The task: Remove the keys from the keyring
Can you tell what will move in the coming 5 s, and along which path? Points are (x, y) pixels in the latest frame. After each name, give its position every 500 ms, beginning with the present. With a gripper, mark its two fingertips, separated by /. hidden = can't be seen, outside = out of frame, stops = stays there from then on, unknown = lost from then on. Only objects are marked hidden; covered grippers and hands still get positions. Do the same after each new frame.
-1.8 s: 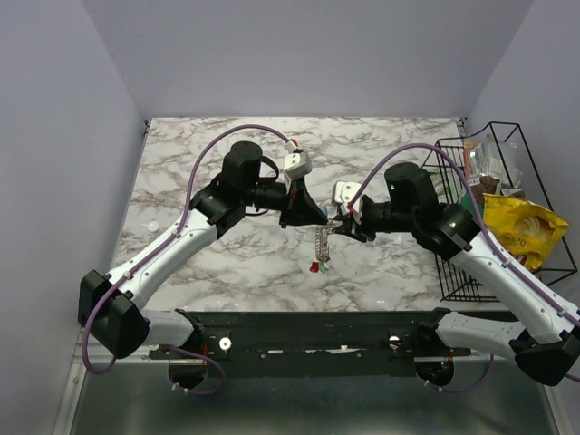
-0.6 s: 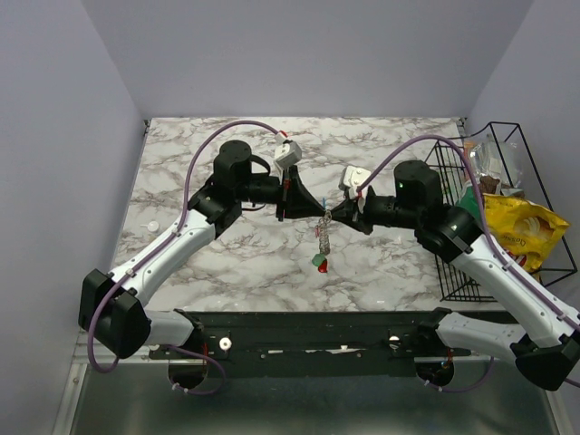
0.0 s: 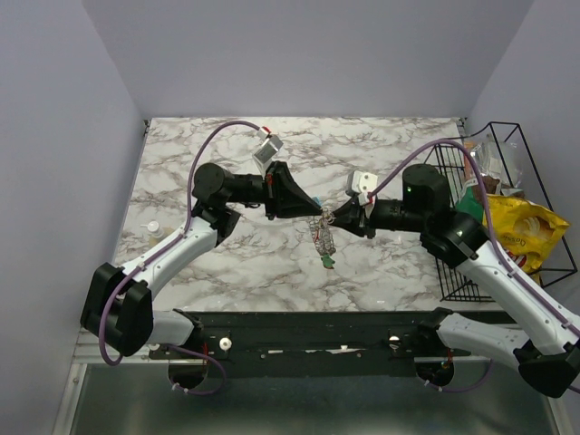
metal keyring with blue handle and tagged keys: (323, 233) (320, 230) (319, 231) (318, 232) (318, 235) (315, 230) stops
robot's right gripper: (328, 221)/(329, 215) (328, 213)/(329, 207) (326, 214)/(327, 206) (324, 227)/(324, 208) (332, 240)/(329, 226) (334, 234)/(332, 222) (326, 220)/(326, 210) (321, 222)/(321, 217) (318, 219)/(318, 219) (321, 219)/(321, 211) (316, 220)/(315, 209)

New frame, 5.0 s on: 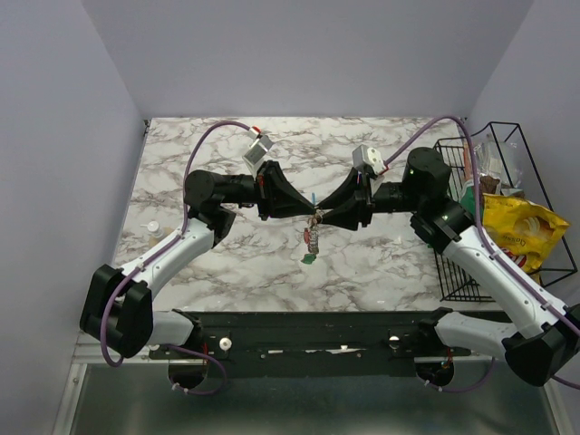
metal keyring with blue handle and tagged keys: (312, 231) (309, 229) (310, 236) (312, 235) (310, 234) (310, 233) (315, 231) (314, 229) (317, 228) (325, 231) (323, 232)
robot's left gripper: (316, 209)/(316, 209) (316, 208)/(316, 208) (316, 208)/(316, 208) (315, 208)/(315, 208) (315, 208)/(315, 208) (315, 212)/(315, 212) (318, 208)/(317, 216) (321, 204)/(321, 209) (322, 209)/(322, 209) (326, 213)/(326, 213) (326, 219)/(326, 219)
robot's right gripper: (316, 220)/(315, 209) (316, 218)/(315, 210) (317, 215)/(317, 215) (317, 213)/(317, 213) (313, 216)/(313, 216) (310, 217)/(310, 217) (324, 204)/(324, 204) (330, 205)/(330, 205) (331, 211)/(331, 211) stops

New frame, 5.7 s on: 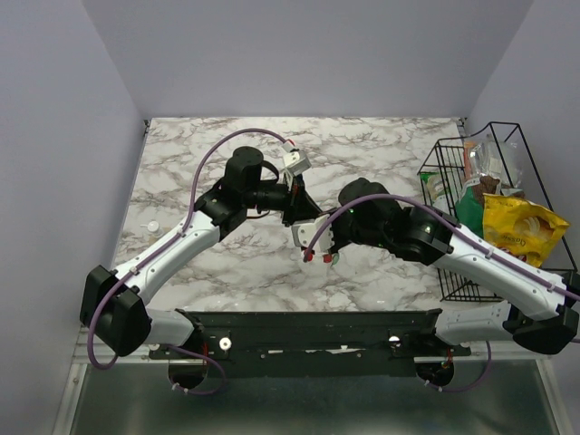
metal keyring with blue handle and tagged keys: (320, 235) (319, 228) (341, 231) (328, 238) (334, 242) (341, 239) (340, 236) (334, 239) (329, 233) (327, 217) (324, 205)
robot's left gripper: (327, 217)/(327, 219) (310, 187)/(317, 200) (302, 198)/(306, 216) (317, 223)/(318, 244) (328, 216)/(332, 237) (331, 218)/(334, 230) (332, 225)/(332, 225) (330, 223)/(330, 223) (328, 227)/(328, 227) (328, 200)/(328, 200) (325, 192)/(325, 192)
robot's right gripper: (326, 214)/(326, 214) (330, 212)/(330, 212) (346, 215)/(346, 215) (334, 223)/(334, 223) (333, 225)/(333, 225) (339, 221)/(339, 221) (344, 224)/(344, 224) (347, 227)/(346, 224) (363, 223)/(366, 211) (340, 231)/(343, 219) (335, 200)/(342, 189)

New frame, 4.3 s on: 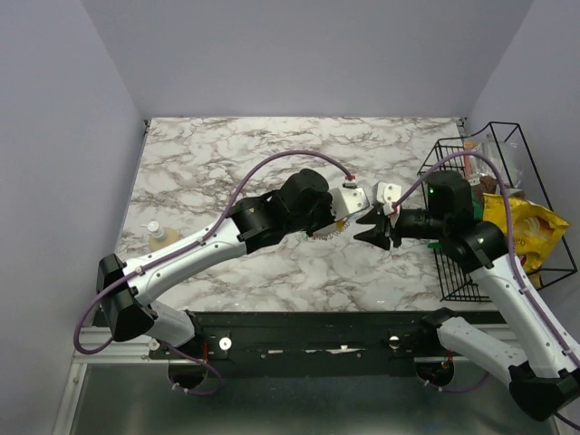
metal keyring with blue handle and tagged keys: (329, 223) (324, 209) (324, 199) (328, 195) (332, 195) (333, 196) (337, 201) (342, 202) (338, 210) (339, 215) (341, 216)
robot's left gripper: (329, 212)/(329, 212) (325, 195)/(325, 195) (323, 189)/(323, 189) (322, 183)/(322, 183) (323, 184)/(323, 184) (326, 187)/(326, 187) (327, 191)/(327, 191) (333, 197)/(336, 202) (335, 187)/(341, 203) (340, 198)/(343, 212) (338, 197)/(341, 212)
robot's right gripper: (353, 236)/(355, 222) (335, 213)/(340, 202) (336, 198)/(343, 187) (331, 202)/(337, 193) (332, 193)/(336, 188) (334, 185)/(334, 185) (344, 179)/(344, 179) (348, 183)/(348, 183) (349, 192)/(349, 192) stops

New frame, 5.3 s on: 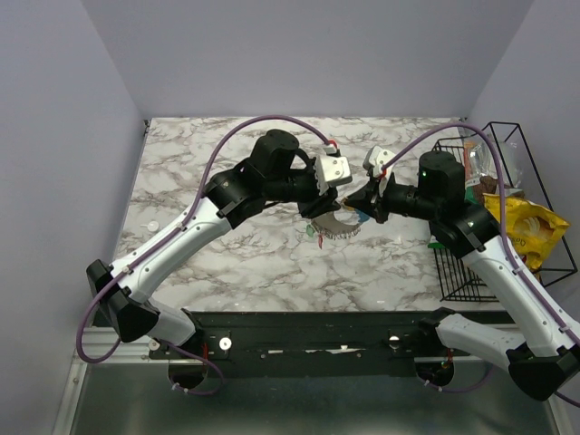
metal keyring with blue handle and tagged keys: (338, 220) (340, 221) (342, 221) (343, 222) (336, 229) (322, 244) (321, 255) (329, 247) (339, 233) (348, 221) (340, 225)
robot's left gripper: (338, 194)/(341, 208) (341, 199)/(343, 210) (343, 206)/(343, 206) (345, 206)/(345, 206) (342, 218)/(342, 218) (339, 234)/(339, 234) (336, 245)/(336, 245) (335, 235)/(332, 249) (342, 205)/(344, 218) (347, 200)/(350, 214) (343, 198)/(348, 211)
robot's right gripper: (346, 199)/(346, 199) (347, 199)/(347, 199) (348, 199)/(348, 199) (354, 200)/(354, 200) (356, 208)/(356, 208) (347, 222)/(347, 222) (340, 230)/(340, 230) (346, 215)/(346, 215) (347, 212)/(347, 212) (352, 207)/(352, 207) (354, 201)/(354, 201)

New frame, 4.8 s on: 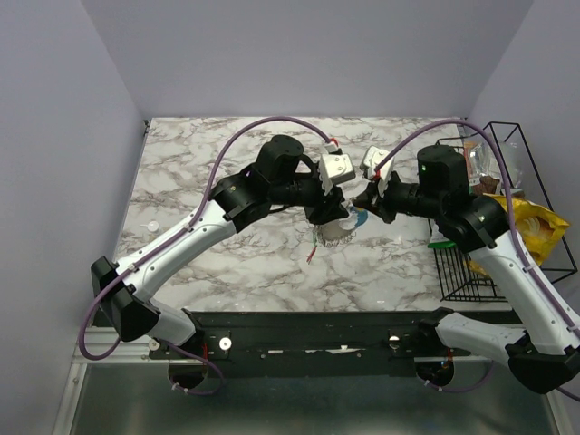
metal keyring with blue handle and tagged keys: (340, 225) (341, 226) (337, 215) (331, 205) (332, 210) (347, 225) (359, 237) (352, 228) (340, 221) (355, 242) (361, 243)
robot's left gripper: (345, 201)/(349, 214) (346, 199)/(350, 212) (350, 206)/(350, 206) (349, 203)/(349, 203) (345, 215)/(345, 215) (343, 223)/(343, 223) (341, 241)/(341, 241) (339, 218)/(340, 228) (351, 217)/(353, 228) (354, 213)/(357, 224) (353, 207)/(356, 218)
robot's right gripper: (354, 200)/(354, 200) (352, 202)/(352, 202) (353, 201)/(353, 201) (357, 198)/(357, 198) (350, 209)/(350, 209) (353, 210)/(353, 210) (364, 208)/(364, 208) (365, 206)/(365, 206) (359, 208)/(359, 208) stops

